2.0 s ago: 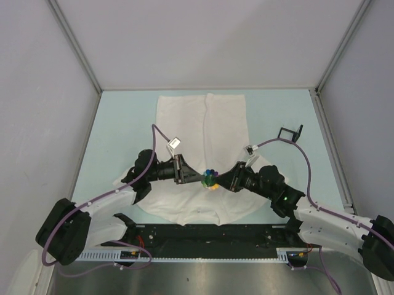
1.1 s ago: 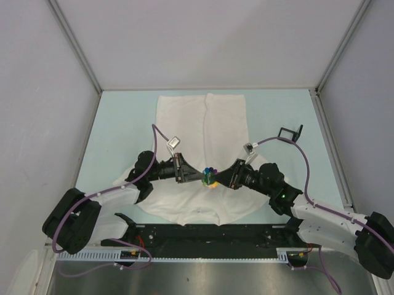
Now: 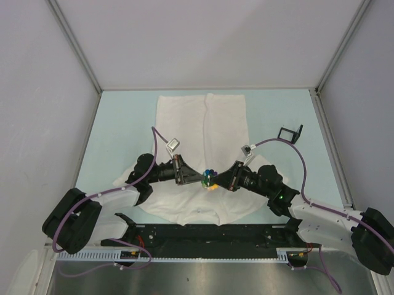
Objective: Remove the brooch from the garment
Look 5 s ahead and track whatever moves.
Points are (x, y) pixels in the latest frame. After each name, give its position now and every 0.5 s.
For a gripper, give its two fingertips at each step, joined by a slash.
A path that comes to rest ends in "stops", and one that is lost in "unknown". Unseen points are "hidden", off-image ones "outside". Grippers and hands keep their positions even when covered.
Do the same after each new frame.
robot's left gripper: (205, 178)/(205, 178) (200, 178)/(203, 179) (205, 179)/(210, 182) (208, 179)/(213, 182) stops

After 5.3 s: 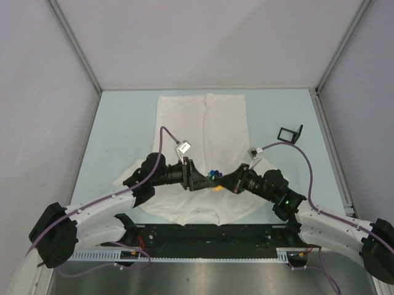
multicoloured flower brooch: (215, 180) (215, 180) (215, 180) (216, 180) (216, 179) (216, 180) (216, 180) (217, 181) (216, 186) (213, 192) (213, 188)
robot's left gripper: (210, 181)/(214, 184) (211, 180)/(214, 182) (211, 181)/(214, 182) (212, 181)/(214, 182) (212, 180)/(214, 180) (214, 181)/(215, 182) (214, 182)/(215, 182) (215, 182)/(215, 183) (215, 188)/(216, 188) (214, 195)/(214, 195) (217, 192)/(216, 193)
robot's right gripper: (215, 179)/(215, 179) (215, 179)/(215, 179) (215, 179)/(215, 179) (215, 179)/(215, 179) (215, 178)/(215, 178) (215, 179)/(215, 179) (215, 179)/(215, 179) (215, 180)/(215, 180) (214, 185)/(214, 185) (212, 191)/(212, 191) (213, 186)/(213, 186)

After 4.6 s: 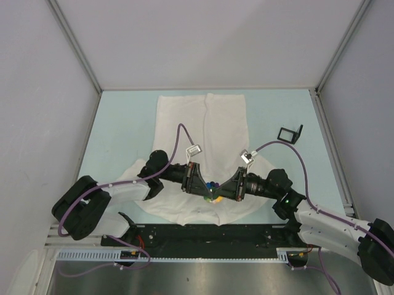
multicoloured flower brooch: (213, 192) (213, 188) (214, 184) (215, 184) (215, 184) (223, 176) (244, 159) hidden hidden hidden hidden
robot's left gripper: (214, 195)/(214, 195) (217, 192)/(217, 193) (210, 186)/(210, 188) (210, 187)/(210, 187) (210, 185)/(210, 185) (210, 183)/(210, 184) (199, 169)/(204, 173) (195, 173)/(201, 178) stops
robot's right gripper: (212, 191)/(212, 191) (213, 186)/(213, 186) (214, 182)/(214, 182) (214, 183)/(214, 183) (218, 184)/(220, 182) (220, 183)/(220, 183) (254, 153)/(254, 153) (276, 136)/(276, 136) (284, 133)/(284, 133) (291, 131)/(291, 131) (291, 131)/(292, 131)

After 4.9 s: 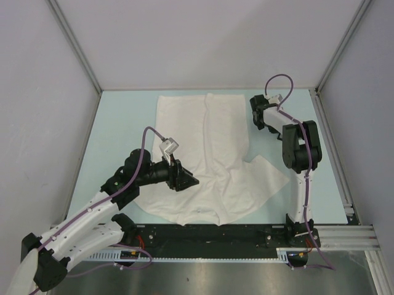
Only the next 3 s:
robot's left gripper: (193, 174)/(198, 180) (193, 175)/(198, 180) (193, 175)/(198, 181) (193, 175)/(198, 181) (192, 176)/(198, 181) (183, 172)/(191, 177) (173, 156)/(182, 159)
robot's right gripper: (291, 131)/(291, 131) (291, 132)/(292, 131) (289, 133)/(293, 132) (284, 134)/(291, 132) (276, 133)/(288, 130) (228, 135)/(245, 133) (250, 157)/(272, 154)

